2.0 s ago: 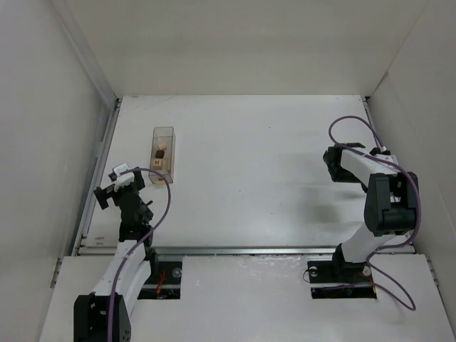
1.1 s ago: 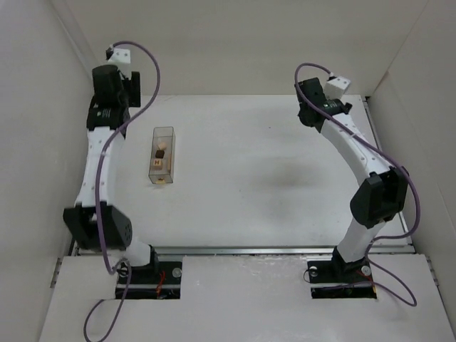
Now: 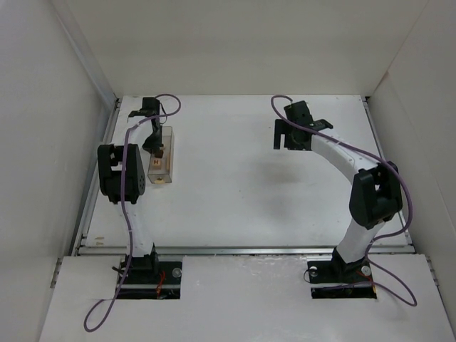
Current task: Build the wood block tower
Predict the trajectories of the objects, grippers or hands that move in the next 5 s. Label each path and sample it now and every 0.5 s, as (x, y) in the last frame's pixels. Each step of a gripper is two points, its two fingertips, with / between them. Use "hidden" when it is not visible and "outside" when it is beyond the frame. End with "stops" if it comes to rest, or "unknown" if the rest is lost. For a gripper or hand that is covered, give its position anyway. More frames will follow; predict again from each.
clear plastic box: (161, 155) (172, 143) (190, 146) (181, 153) (185, 154) (208, 161) (201, 157) (177, 148) (171, 155) (172, 161) (172, 161)
long light wood block: (163, 163) (170, 158) hidden (180, 161) (187, 161) (215, 169) (218, 171) stops
light wood cube: (157, 163) hidden hidden (178, 163) (184, 164) (212, 172) (251, 181) stops
light wood cylinder: hidden hidden hidden (187, 141) (212, 139) hidden hidden (228, 145) stops
small dark wood cube: (159, 153) hidden hidden (182, 147) (188, 148) hidden (275, 167) stops
robot's left gripper: (152, 152)/(153, 152) (168, 137)/(169, 138) (179, 144)/(194, 159) (164, 139)/(188, 145) (175, 148)/(188, 151) (199, 149)/(210, 157) (190, 147)/(202, 153) (194, 146)/(205, 153) (168, 155)/(177, 153) (163, 159)/(175, 153) (167, 123)/(186, 128)
robot's right gripper: (279, 146)/(302, 147) (281, 144)/(304, 145) (284, 144)/(307, 145) (282, 145)/(306, 146) (282, 145)/(305, 146) (276, 150)/(299, 149) (268, 158)/(290, 157) (267, 163)/(288, 162) (263, 158)/(284, 158) (261, 158)/(282, 158) (246, 174)/(266, 170)

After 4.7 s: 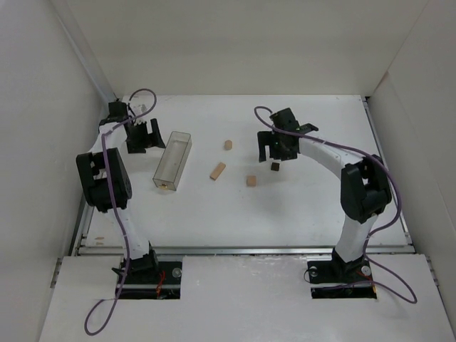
long light wood block: (218, 171) (218, 171) hidden (217, 170) hidden hidden hidden hidden (235, 171) stops
robot's left gripper: (147, 151)/(165, 146) (206, 151)/(219, 160) (205, 168)/(220, 178) (212, 170)/(221, 175) (221, 168)/(224, 172) (236, 172)/(237, 177) (237, 167)/(238, 175) (237, 169)/(237, 175) (237, 155)/(240, 178) (211, 148)/(225, 169) (162, 156)/(188, 158)
robot's right gripper: (259, 161)/(280, 159) (245, 173)/(263, 171) (249, 183)/(260, 182) (267, 176)/(275, 175) (282, 171)/(290, 171) (287, 169)/(295, 169) (286, 170)/(294, 170) (287, 171)/(295, 171) (286, 171)/(294, 170) (280, 160)/(288, 161) (235, 162)/(243, 162)

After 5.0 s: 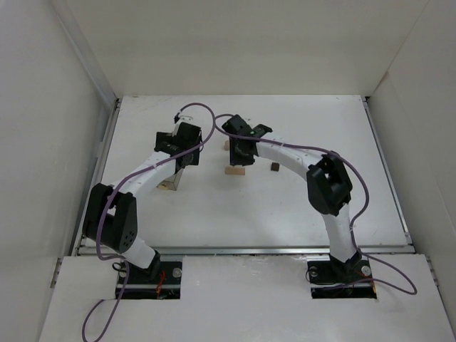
light wood cube: hidden (236, 167) (235, 167) (235, 167) (234, 167) hidden (234, 167) hidden (220, 187) stops
robot's left gripper: (161, 156)/(187, 158) (158, 155)/(184, 156) (158, 155)/(184, 155) (159, 154)/(185, 155) (160, 154)/(185, 155) (160, 154)/(186, 155) (170, 152)/(195, 158) (240, 145)/(247, 169) (238, 161)/(241, 183) (231, 152)/(237, 174) (208, 176)/(219, 194)
robot's right gripper: (235, 164)/(242, 164) (233, 169)/(240, 169) (232, 170)/(239, 170) (232, 170)/(239, 170) (231, 172)/(241, 172) (229, 174)/(240, 174) (235, 172)/(256, 168) (284, 156)/(307, 156) (286, 160)/(307, 160) (283, 159)/(304, 159) (275, 162)/(296, 163)

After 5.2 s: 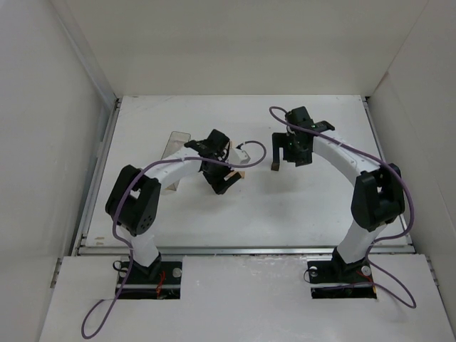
robot's left gripper: (214, 177)/(224, 192) (219, 184)/(222, 189) (231, 162)/(232, 169) (235, 168)/(235, 174) (236, 167)/(236, 173) (237, 167)/(237, 173) (237, 168)/(237, 174) (236, 169)/(236, 175) (236, 168)/(236, 174) (234, 169)/(234, 177) (234, 168)/(234, 181)
robot's right gripper: (274, 164)/(295, 165) (276, 167)/(297, 168) (278, 168)/(300, 168) (282, 166)/(304, 167) stops

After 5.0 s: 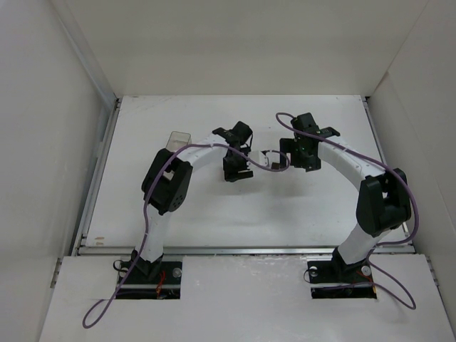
light wood cylinder: hidden (228, 145) (228, 145) (228, 145) hidden hidden hidden hidden (245, 147) stops
robot's left gripper: (234, 168)/(234, 181) (231, 129)/(240, 144) (224, 132)/(236, 140) (224, 137)/(232, 142) (225, 143)/(235, 149) (225, 146)/(235, 151) (231, 145)/(241, 152) (239, 142)/(249, 151) (237, 137)/(248, 144) (185, 118)/(201, 121) (188, 130)/(204, 133)
robot's right gripper: (283, 169)/(305, 170) (281, 167)/(303, 168) (277, 166)/(299, 168) (276, 166)/(297, 169) (276, 165)/(298, 167) (277, 165)/(299, 167) (277, 165)/(299, 167) (277, 165)/(299, 167) (270, 147)/(291, 151) (243, 137)/(259, 138) (239, 149)/(252, 150)

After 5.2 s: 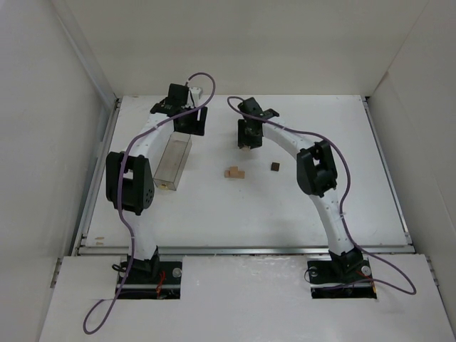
light wood cylinder: (245, 147) (245, 147) (259, 148) (259, 148) (259, 148) (259, 148) (249, 150) (237, 156) (233, 162) (234, 167) (234, 167)
robot's left gripper: (188, 130)/(204, 133) (194, 130)/(208, 133) (223, 103)/(236, 112) (248, 132)/(257, 143) (254, 143)/(259, 150) (257, 147)/(259, 150) (249, 147)/(252, 151) (228, 155)/(232, 159) (232, 163)/(235, 167) (234, 164)/(238, 169) (234, 166)/(237, 170)
robot's right gripper: (241, 147)/(250, 148) (245, 149)/(252, 149) (256, 136)/(262, 130) (253, 150)/(257, 142) (253, 152)/(257, 144) (252, 152)/(257, 145) (246, 157)/(262, 136) (262, 173)/(280, 154) (268, 173)/(288, 157) (270, 173)/(292, 159) (271, 172)/(293, 159)

